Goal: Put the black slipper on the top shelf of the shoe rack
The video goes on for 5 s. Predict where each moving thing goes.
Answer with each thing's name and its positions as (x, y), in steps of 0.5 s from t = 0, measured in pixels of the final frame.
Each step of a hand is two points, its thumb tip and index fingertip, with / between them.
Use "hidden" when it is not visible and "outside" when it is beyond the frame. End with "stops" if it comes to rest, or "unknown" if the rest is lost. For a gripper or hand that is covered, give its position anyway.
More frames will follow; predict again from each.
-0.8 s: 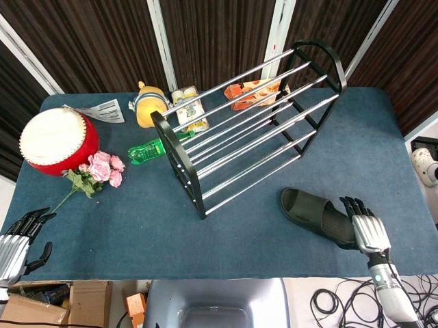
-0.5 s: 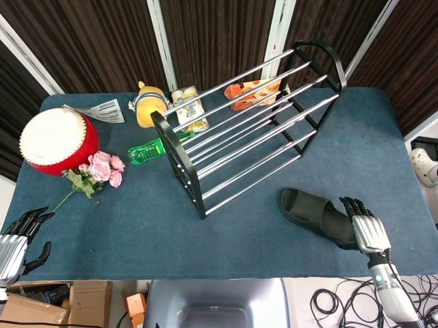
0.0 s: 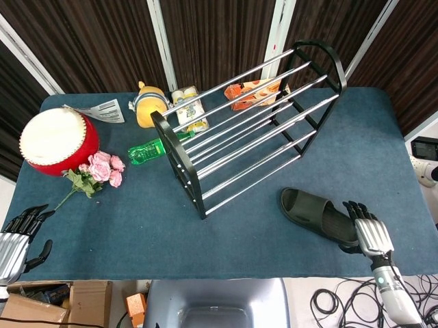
black slipper: (321, 218) (321, 218) (320, 217) (318, 209) (310, 201) (293, 181) (276, 153) (268, 137) (262, 133) (258, 131) (256, 129)
left robot hand: (51, 241)/(55, 211) (54, 242)/(60, 212) (55, 243)/(61, 213) (56, 244)/(62, 214) (58, 245)/(64, 215) (59, 246)/(66, 216) stops
right robot hand: (339, 245)/(344, 202) (336, 246)/(340, 203) (333, 243)/(337, 200) (328, 233)/(334, 197) (319, 227)/(328, 192) (303, 209)/(313, 173) (284, 182)/(296, 147) (274, 168)/(289, 134) (269, 165)/(285, 131) (265, 163)/(282, 129) (262, 161)/(280, 128)

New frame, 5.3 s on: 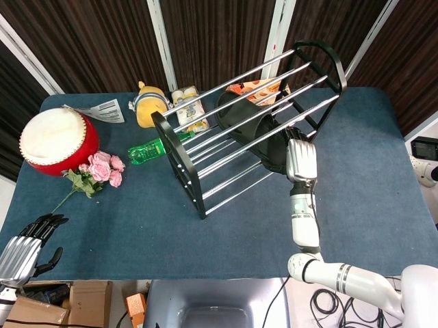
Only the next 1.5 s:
right robot hand: (262, 161)/(281, 128) (263, 161)/(281, 128) (264, 162)/(280, 130) (263, 171)/(281, 129)

